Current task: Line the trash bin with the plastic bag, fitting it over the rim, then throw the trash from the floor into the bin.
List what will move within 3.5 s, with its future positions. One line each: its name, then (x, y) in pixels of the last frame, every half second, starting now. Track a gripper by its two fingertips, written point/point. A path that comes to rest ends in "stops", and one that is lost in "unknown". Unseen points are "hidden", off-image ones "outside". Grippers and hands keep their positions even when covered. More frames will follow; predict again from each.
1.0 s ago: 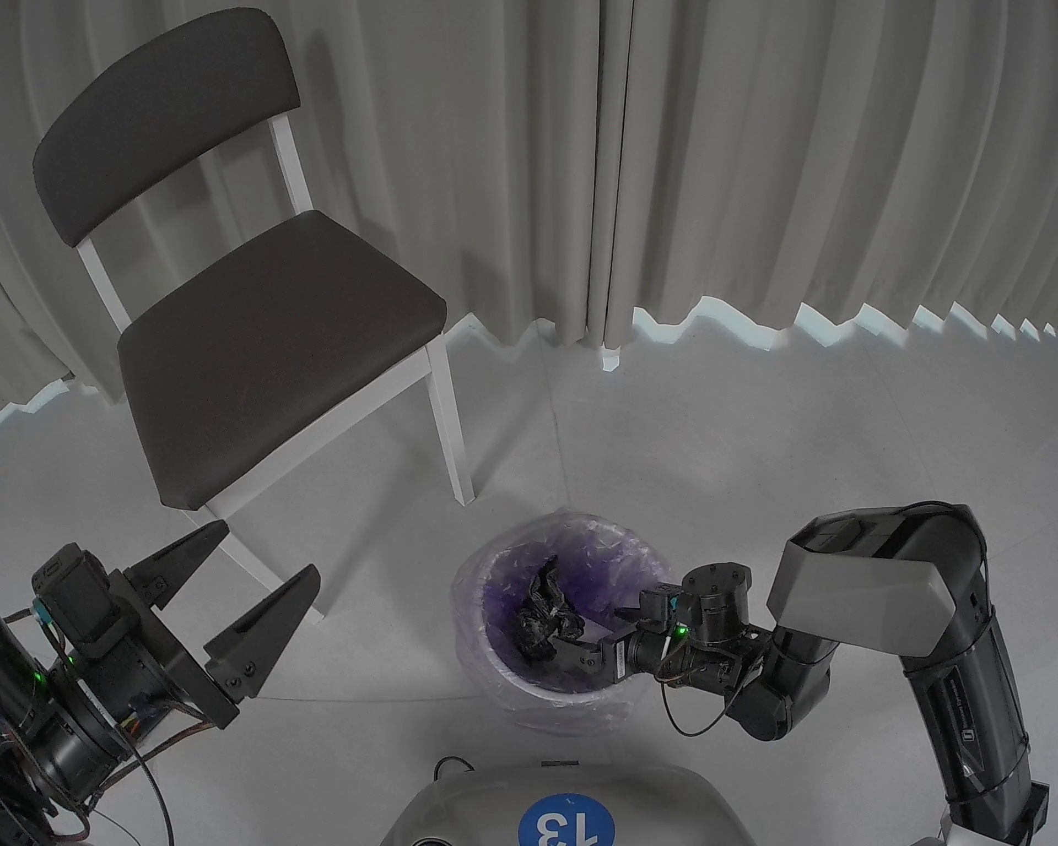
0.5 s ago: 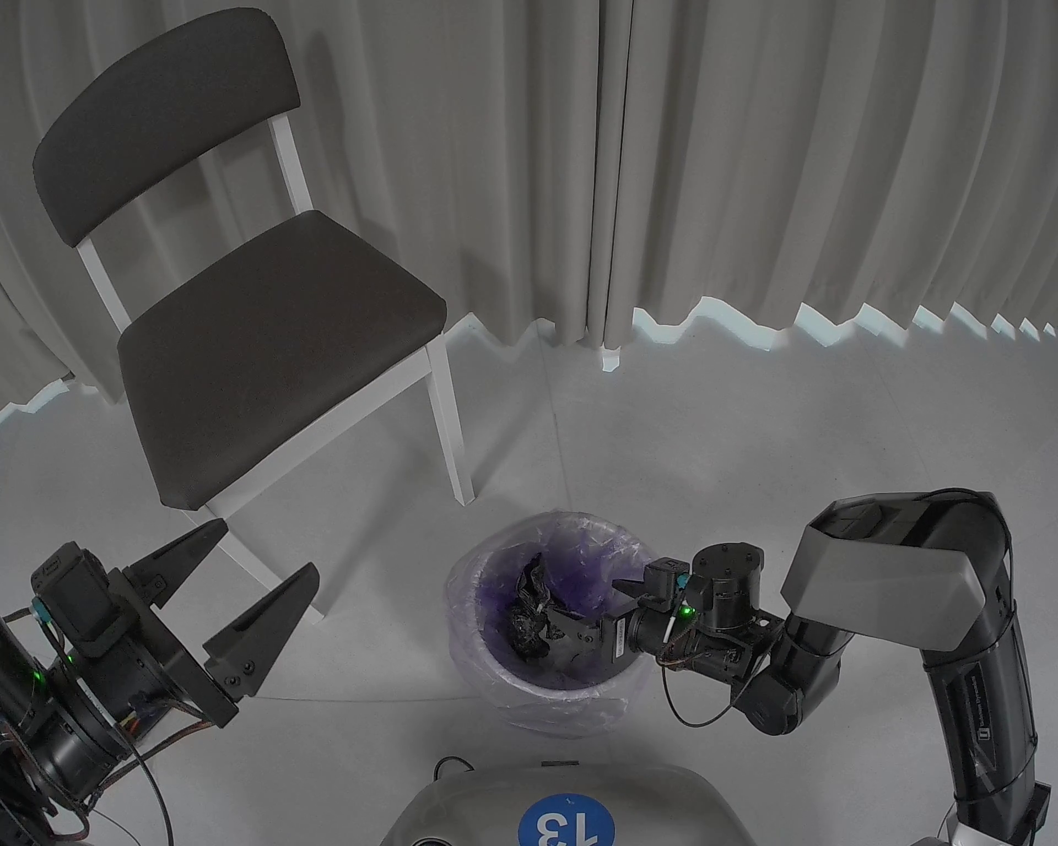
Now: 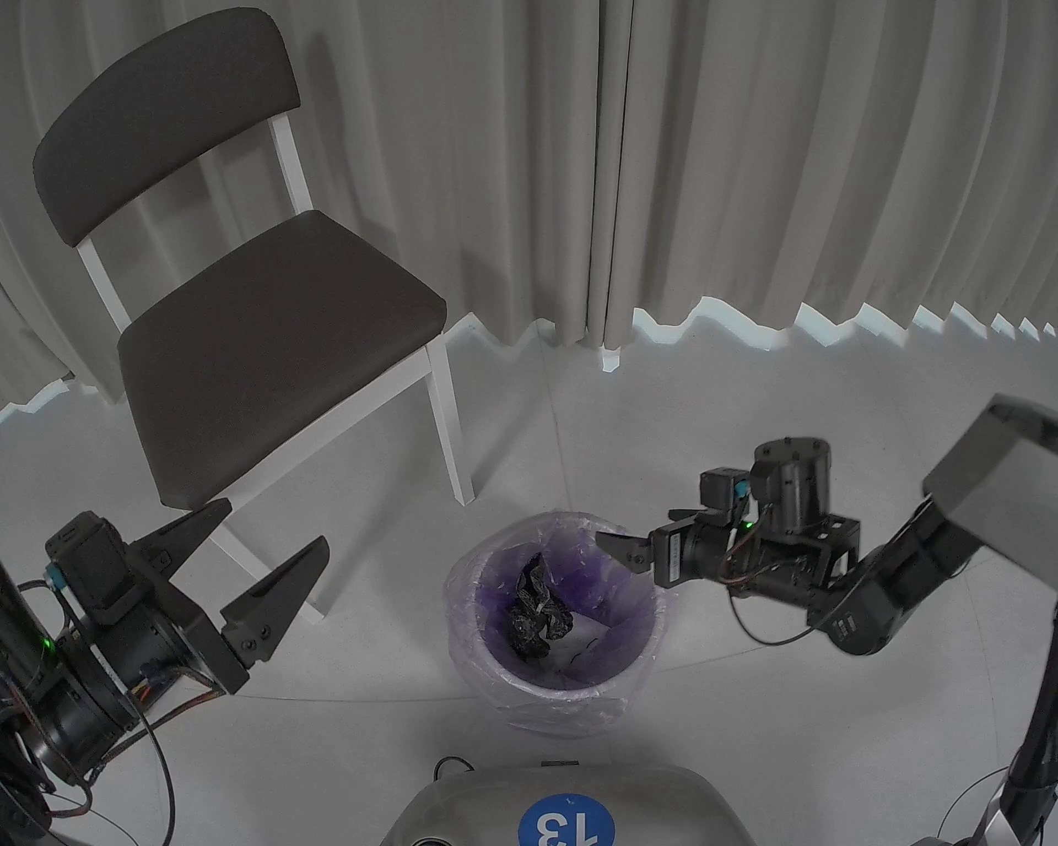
robot's left gripper: (230, 510)/(325, 553) (159, 442)/(251, 468) outside/(44, 467) outside outside/(19, 691) (54, 709)/(129, 748) stops
robot's right gripper: (607, 537)/(678, 518) (811, 405)/(887, 398) outside outside outside (1050, 660)/outside (999, 707)/(1055, 672) (999, 708)/(1055, 672)

